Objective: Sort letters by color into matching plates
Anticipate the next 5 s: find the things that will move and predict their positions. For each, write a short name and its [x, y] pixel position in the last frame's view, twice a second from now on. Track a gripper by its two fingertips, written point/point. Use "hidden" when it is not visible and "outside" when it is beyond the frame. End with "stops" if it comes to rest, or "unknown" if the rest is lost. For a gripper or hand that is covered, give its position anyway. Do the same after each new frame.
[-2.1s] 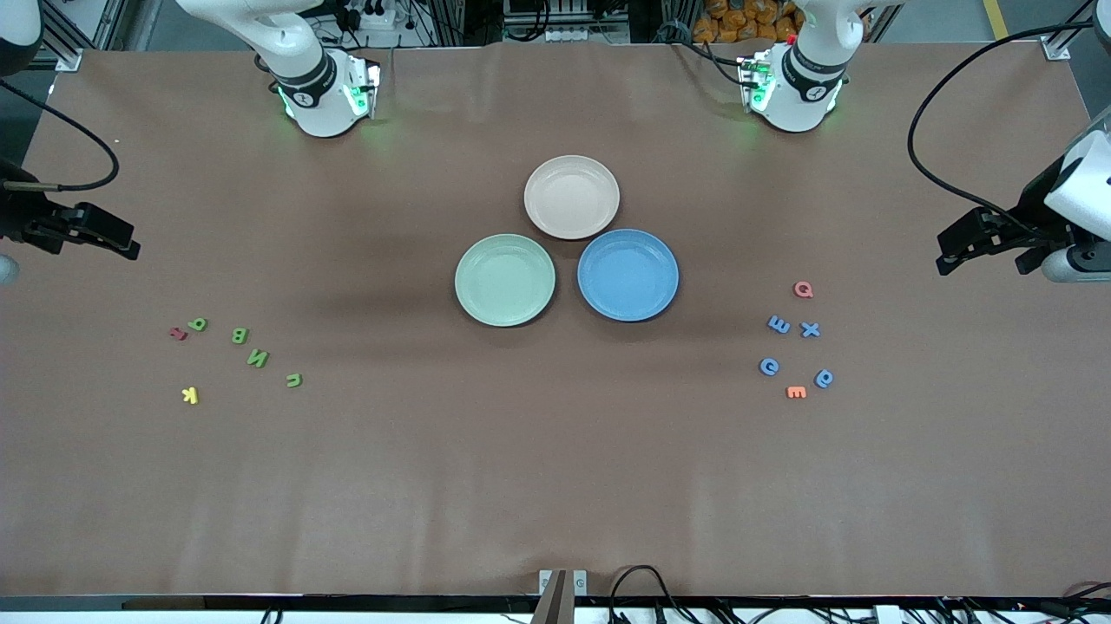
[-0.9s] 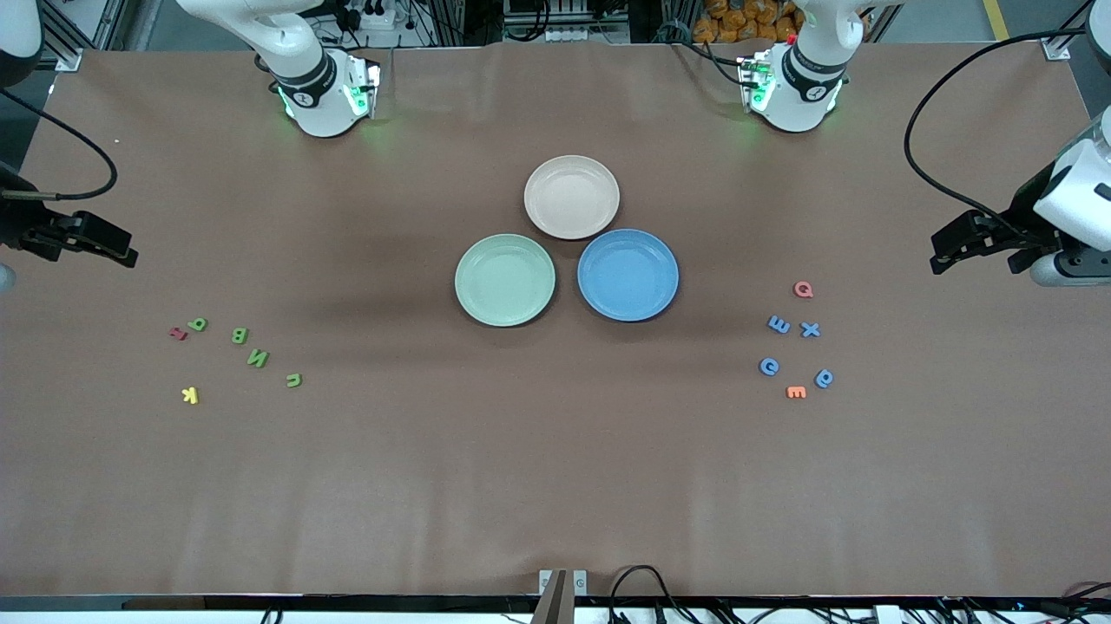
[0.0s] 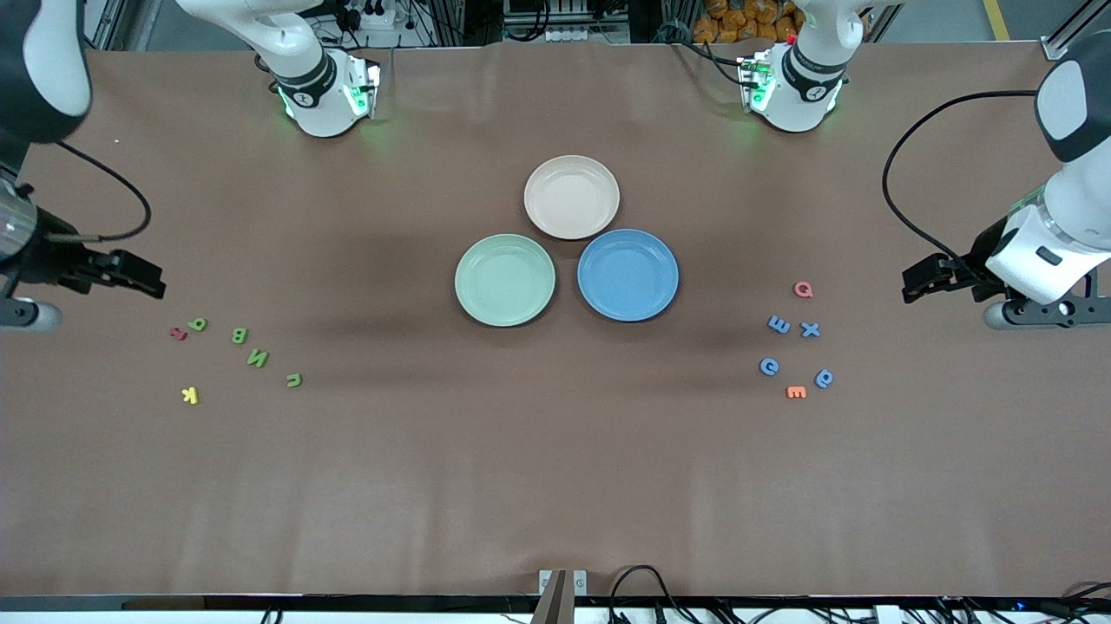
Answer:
robot's left gripper: [908, 299]/[972, 297] [900, 307]/[962, 305] [903, 307]/[965, 306] [897, 303]/[958, 305] [887, 306]/[947, 307] [883, 308]/[941, 309] [883, 313]/[939, 314] [885, 324]/[939, 323] [871, 335]/[923, 332] [849, 335]/[901, 338] [843, 340]/[895, 349]
robot's right gripper: [94, 289]/[161, 293] [165, 332]/[219, 336] [212, 341]/[263, 344] [223, 339]/[273, 342] [233, 339]/[281, 343] [247, 337]/[292, 342] [255, 349]/[300, 353] [259, 361]/[304, 365] [261, 372]/[306, 377] [264, 380]/[307, 386] [266, 380]/[309, 386]

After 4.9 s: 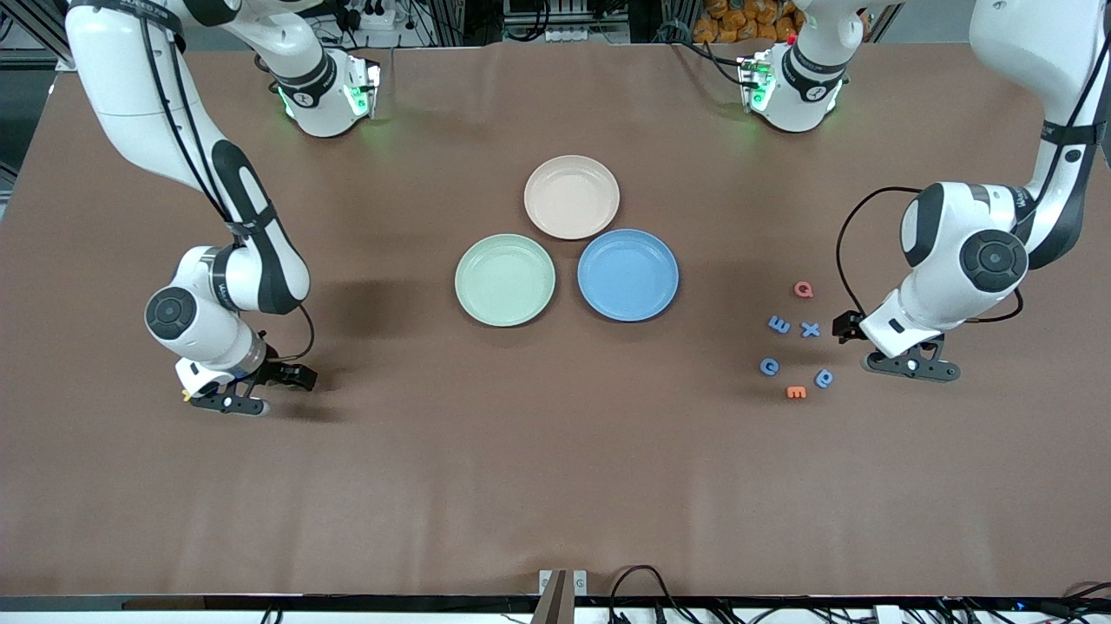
robot's left gripper: [844, 340]/[896, 348] [839, 344]/[889, 356] [832, 348]/[881, 361] [823, 353]/[869, 368] [822, 359]/[865, 374] [808, 361]/[846, 378] [809, 365]/[842, 381] [813, 367]/[842, 384] stops
robot's right gripper: [266, 381]/[308, 386] [272, 381]/[307, 386] [278, 382]/[303, 386] [285, 383]/[298, 385] [285, 383]/[297, 385] [280, 380]/[293, 382] [283, 374]/[295, 376] [322, 363]/[335, 366] [371, 347]/[384, 350] [423, 320]/[436, 322] [469, 292]/[482, 293]

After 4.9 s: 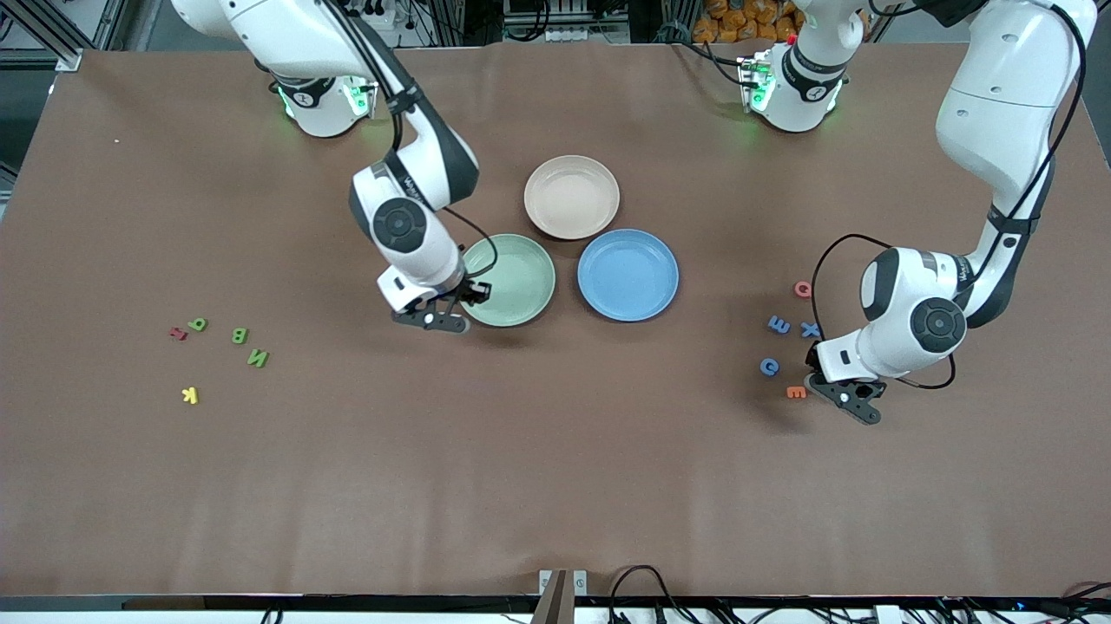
robot's left gripper: [814, 373]/[837, 388] [819, 378]/[830, 386] [820, 382]/[832, 390] [810, 375]/[823, 382] [797, 364]/[810, 370] [773, 351]/[787, 356] [738, 332]/[751, 336] [703, 312]/[717, 315] [670, 293]/[684, 294] [643, 274]/[656, 275] [620, 254]/[633, 254]
robot's right gripper: [458, 299]/[471, 301] [481, 281]/[494, 283] [478, 276]/[503, 281] [466, 276]/[510, 284] [415, 307]/[460, 316] [318, 333]/[367, 338] [249, 341]/[296, 348] [209, 350]/[252, 362] [215, 357]/[254, 371] [227, 363]/[265, 376] [239, 356]/[275, 370]

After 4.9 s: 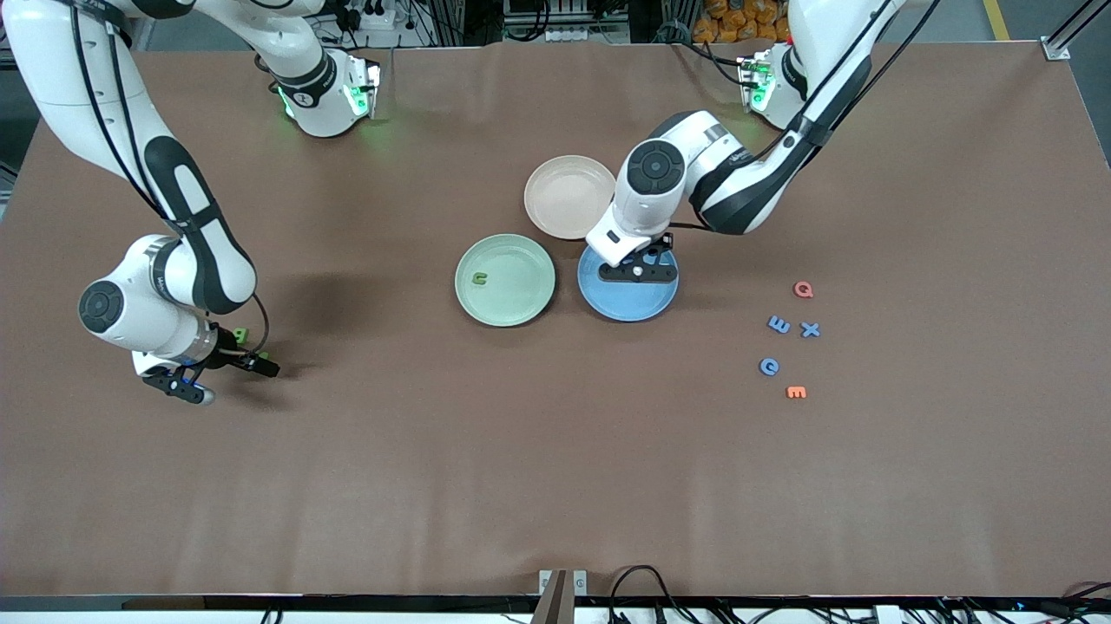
robot's left gripper: [621, 256]/[634, 256] [610, 250]/[642, 249] [614, 259]/[660, 256] [662, 296]/[709, 290] [700, 316]/[747, 310] [736, 341]/[782, 334] [744, 352]/[789, 346] [744, 359]/[788, 355] [749, 363]/[789, 360] stops
robot's right gripper: [239, 357]/[275, 371] [243, 348]/[278, 363] [241, 347]/[277, 361] [243, 348]/[275, 362] [250, 353]/[268, 361] [252, 355]/[267, 361] [253, 356]/[266, 361] [266, 359]/[280, 364] [304, 348]/[318, 352] [382, 313]/[397, 317] [437, 282]/[452, 287]

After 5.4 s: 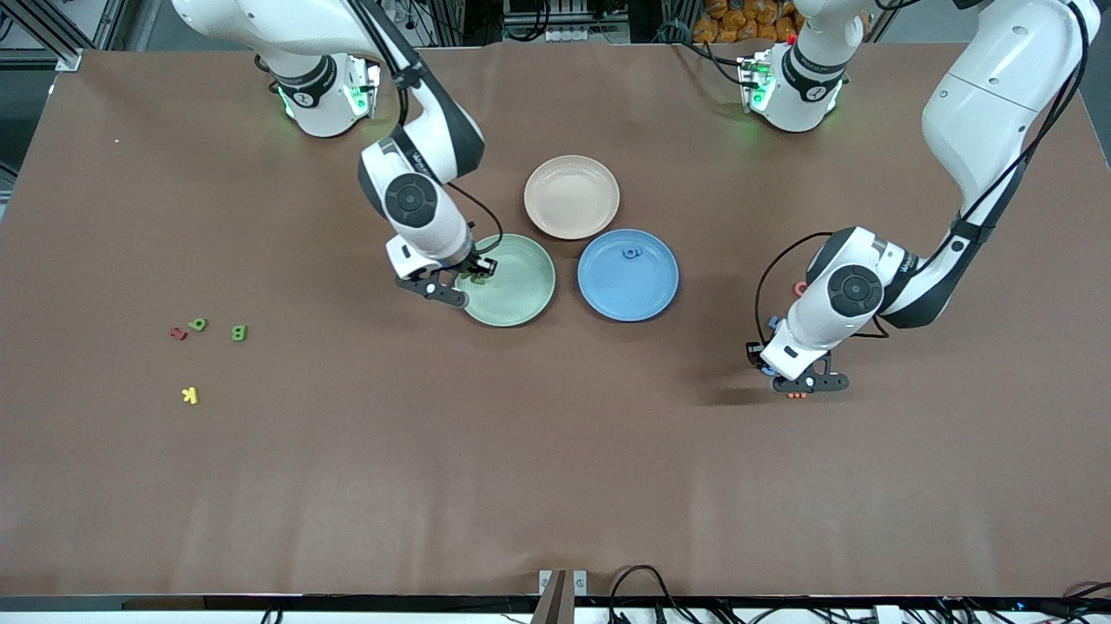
blue capital G: [769, 366] [769, 367] [769, 367] hidden hidden hidden hidden hidden hidden hidden [642, 274]
robot's left gripper: [760, 364]/[778, 364] [761, 365]/[778, 365] [761, 364]/[778, 363] [730, 335]/[748, 334] [699, 310]/[716, 307] [674, 285]/[691, 281] [651, 267]/[667, 263] [636, 257]/[652, 251] [633, 256]/[662, 244] [628, 264]/[670, 244] [650, 289]/[693, 267]
robot's right gripper: [465, 268]/[479, 273] [480, 267]/[496, 272] [467, 266]/[508, 280] [425, 296]/[469, 307] [352, 319]/[398, 322] [292, 317]/[339, 314] [237, 322]/[284, 316] [210, 318]/[256, 311] [203, 324]/[248, 317] [208, 330]/[253, 324] [208, 331]/[252, 326]

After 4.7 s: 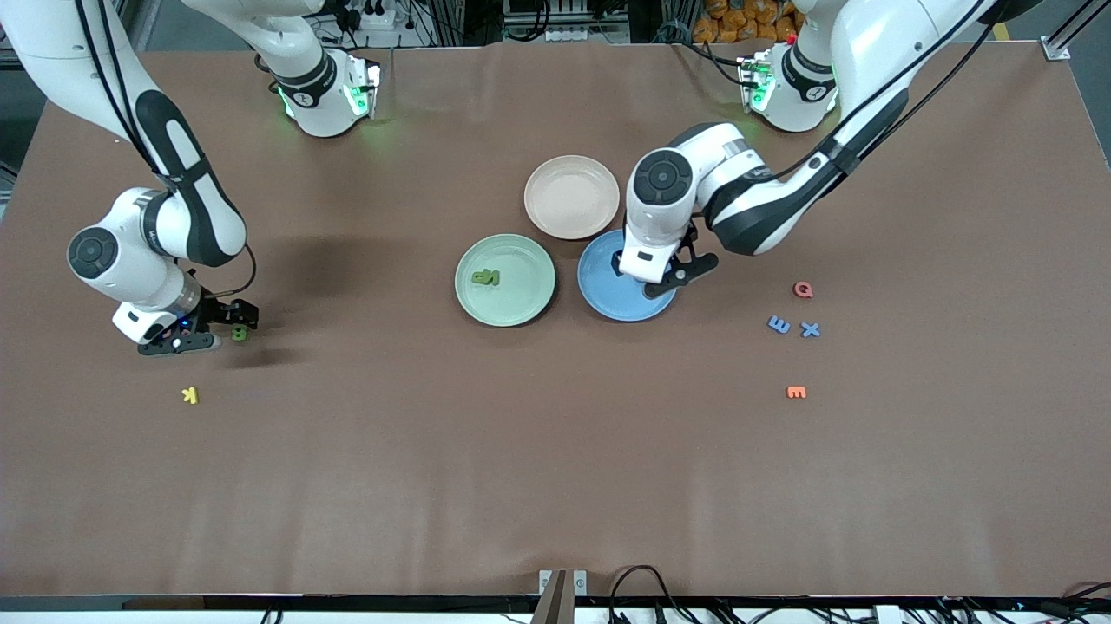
green letter B: [240, 335] [240, 335] [240, 335] [238, 335] [235, 335] [237, 335] [258, 336] [307, 329] [371, 312] [430, 286] [469, 268]
robot's left gripper: [633, 270]/[675, 249] [661, 299]/[704, 278] [715, 330]/[761, 313] [760, 338]/[809, 325] [800, 336]/[851, 326] [812, 331]/[858, 315] [805, 323]/[844, 297] [781, 329]/[809, 295] [771, 335]/[794, 300] [769, 338]/[788, 307] [771, 339]/[788, 311]
robot's right gripper: [208, 331]/[253, 325] [208, 332]/[252, 326] [210, 333]/[254, 328] [222, 335]/[249, 331] [227, 336]/[241, 334] [228, 336]/[241, 334] [251, 338]/[264, 337] [294, 332]/[306, 332] [364, 314]/[377, 314] [427, 283]/[440, 284] [460, 266]/[473, 268]

